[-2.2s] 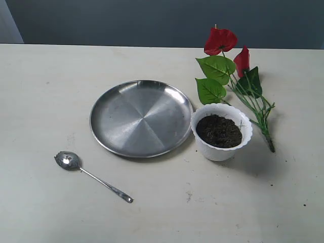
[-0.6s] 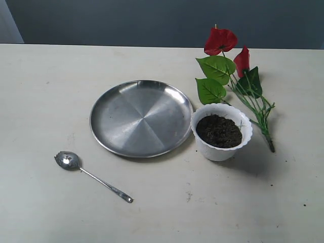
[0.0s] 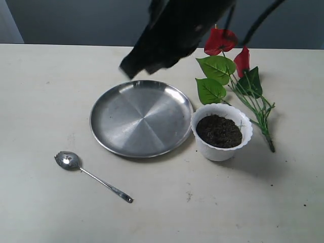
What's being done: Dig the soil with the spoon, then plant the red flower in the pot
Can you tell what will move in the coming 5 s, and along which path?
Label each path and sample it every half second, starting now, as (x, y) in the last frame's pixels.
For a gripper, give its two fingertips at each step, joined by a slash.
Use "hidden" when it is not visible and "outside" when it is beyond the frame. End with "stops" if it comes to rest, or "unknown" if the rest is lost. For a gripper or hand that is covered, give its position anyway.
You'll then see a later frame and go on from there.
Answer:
metal spoon: (93, 176) (93, 176) (91, 178) (90, 180) (85, 178) (71, 158) (116, 98) hidden (265, 118) (260, 125) (272, 113)
robot's right gripper: (145, 72)/(147, 70) (79, 189)/(94, 168) (83, 187)/(93, 170) (90, 190)/(99, 174) (93, 184)/(94, 182) (76, 161)/(77, 159) (156, 73)/(157, 71) (284, 120)/(284, 117) (261, 117)/(260, 115) (262, 126)/(261, 124) (279, 111)/(278, 109)

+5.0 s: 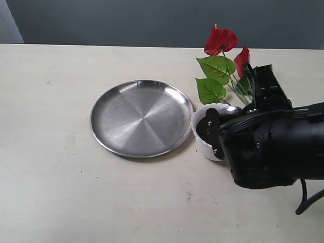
metal spoon: (272, 113) (267, 119) (194, 92) (144, 102) (144, 114) (144, 118) (142, 121) stops
red flower with green leaves: (236, 86) (236, 86) (236, 86) (236, 86) (236, 86) (236, 86) (236, 86) (236, 86) (236, 86) (236, 87) (243, 72)
robot's right gripper: (279, 111)/(278, 109) (278, 124)/(277, 122) (192, 92)/(194, 90) (146, 107)/(147, 106) (149, 119)/(150, 118) (141, 122)/(151, 114) (154, 75)/(166, 67) (251, 59)/(266, 56) (240, 79)/(266, 72) (235, 96)/(260, 89) (253, 92)/(255, 92)

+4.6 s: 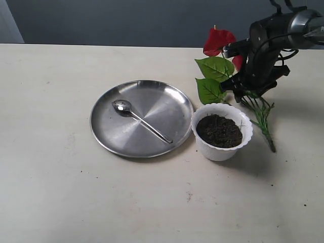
red flower with green leaves: (235, 87) (245, 69) (253, 25) (236, 39) (219, 53) (222, 58) (225, 62) (228, 65) (232, 67) (236, 67) (197, 71)
robot's right gripper: (238, 99)/(258, 92) (256, 78)/(258, 78) (266, 20)/(268, 19) (249, 33)/(251, 32) (218, 57)/(220, 56) (212, 83)/(213, 82) (211, 86)/(212, 85) (213, 90)/(214, 89) (216, 90)/(217, 89) (217, 90)/(218, 89) (203, 122)/(224, 113)

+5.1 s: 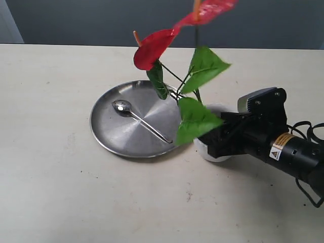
robot's right gripper: (203, 125)/(222, 117) (207, 117)/(222, 109) (221, 115)/(244, 103) (253, 120)/(264, 117) (292, 98)/(295, 99) outside outside outside outside outside outside

